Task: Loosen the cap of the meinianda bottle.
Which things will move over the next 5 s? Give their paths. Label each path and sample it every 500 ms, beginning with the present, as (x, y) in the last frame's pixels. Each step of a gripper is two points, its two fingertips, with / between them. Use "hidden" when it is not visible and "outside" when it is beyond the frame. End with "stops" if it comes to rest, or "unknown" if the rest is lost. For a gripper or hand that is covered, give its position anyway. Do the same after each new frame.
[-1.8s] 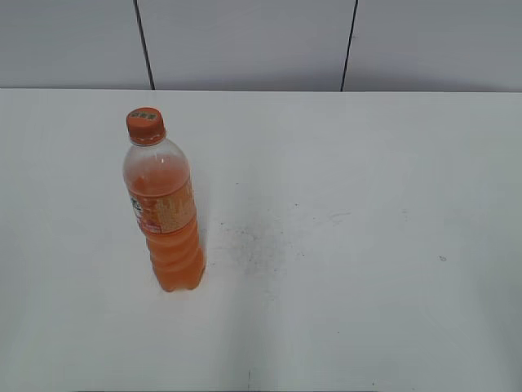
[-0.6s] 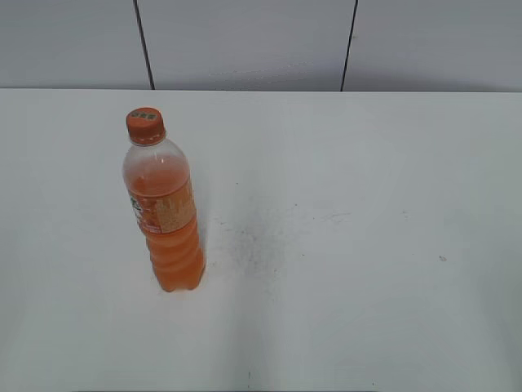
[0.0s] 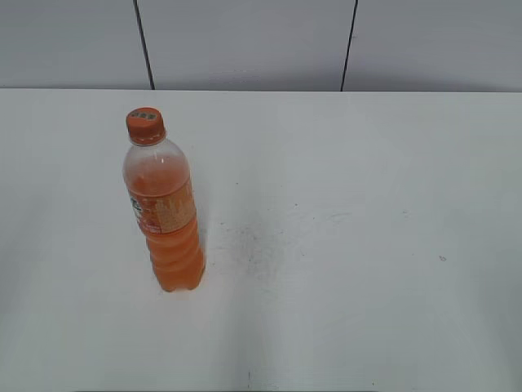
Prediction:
robot's left gripper: outside outside outside outside (90, 193)/(95, 218) (135, 232)/(136, 264) (157, 218)/(158, 249) (184, 228)/(185, 261) (185, 232)/(187, 258) stops

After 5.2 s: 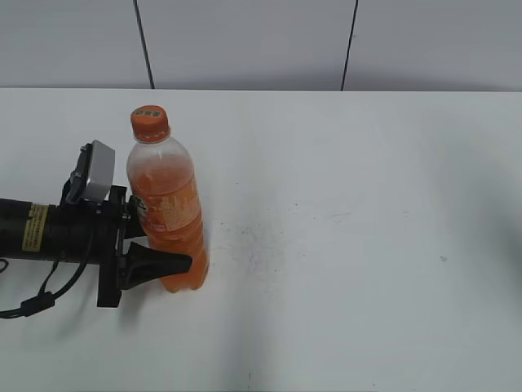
orange soda bottle: (169, 204) (191, 200) (202, 199) (216, 195) (222, 195) stops
orange bottle cap: (150, 122) (175, 119) (188, 119) (209, 118) (215, 116) stops
robot's left gripper: (186, 231)/(188, 256) (211, 231)/(216, 255) (216, 223)/(222, 247) (226, 220)/(232, 245) (232, 221)/(238, 246) stops
robot's right gripper: outside outside (392, 39)/(424, 29) (300, 20)/(332, 9) (244, 56)/(275, 44) (212, 99)/(242, 83) (211, 116)/(235, 101) (220, 111)/(235, 97) (213, 124)/(238, 103) (214, 131)/(233, 114) (204, 116)/(231, 95)

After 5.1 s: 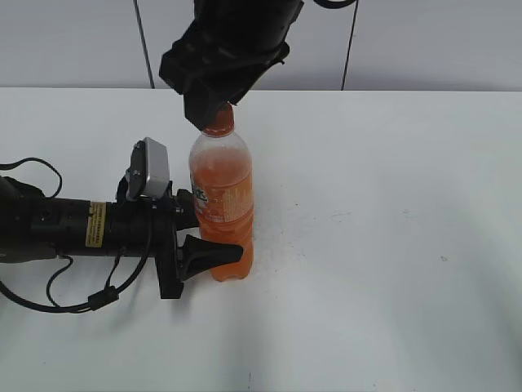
robot's right gripper: (204, 116)/(232, 95) (205, 116)/(233, 95) (212, 124)/(237, 104) (213, 119)/(237, 100) (215, 118)/(232, 103) (228, 114)/(223, 96) (226, 108)/(219, 86) (209, 81)/(241, 65) (201, 112)/(240, 93) (203, 111)/(237, 94) (212, 133)/(245, 116)

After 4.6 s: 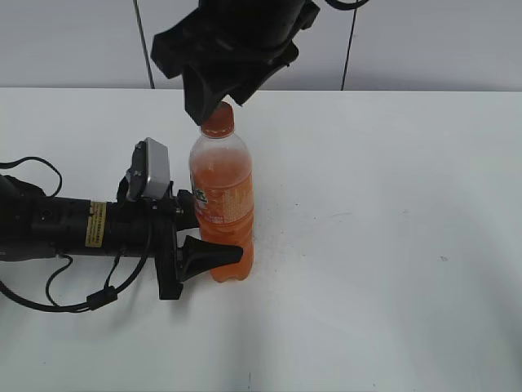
robot's right gripper: (203, 111)/(237, 94) (212, 133)/(244, 116) (207, 127)/(241, 111) (216, 125)/(236, 111) (240, 118)/(239, 94) (233, 120)/(234, 93) (215, 87)/(256, 64) (208, 114)/(249, 100) (210, 120)/(245, 106) (216, 123)/(230, 106) (233, 118)/(232, 97)

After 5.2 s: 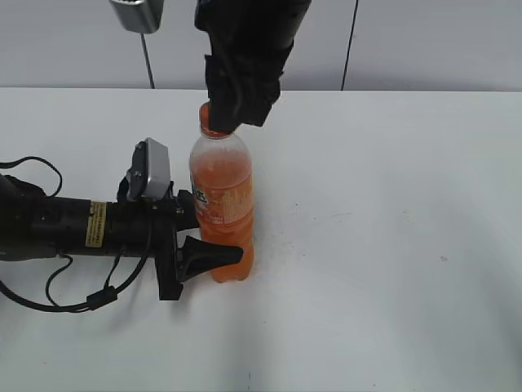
robot's right gripper: (222, 124)/(223, 96) (198, 103)/(234, 74) (200, 105)/(244, 92) (214, 119)/(238, 110) (227, 124)/(229, 102) (230, 127)/(224, 101) (208, 99)/(221, 55) (201, 105)/(251, 93) (215, 113)/(239, 106) (226, 120)/(227, 98) (225, 119)/(221, 94)

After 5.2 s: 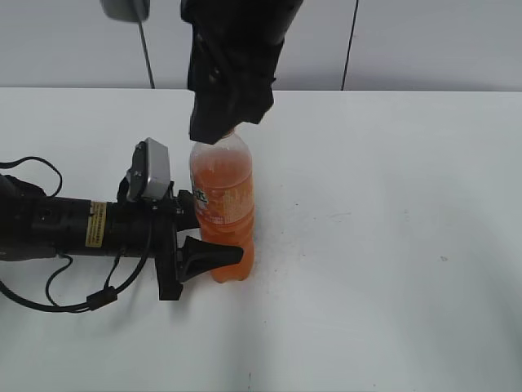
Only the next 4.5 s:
orange bottle cap: (216, 116) (216, 116) (216, 116) (215, 115) (256, 95) (344, 55) (431, 15) (475, 172) (454, 211) (430, 229)
robot's right gripper: (207, 125)/(205, 82) (201, 99)/(246, 82) (210, 120)/(234, 111) (223, 127)/(223, 104) (224, 125)/(216, 102) (259, 37)/(280, 20) (422, 15)/(449, 11) (481, 182)/(506, 182) (431, 217)/(452, 217) (424, 232)/(448, 232)

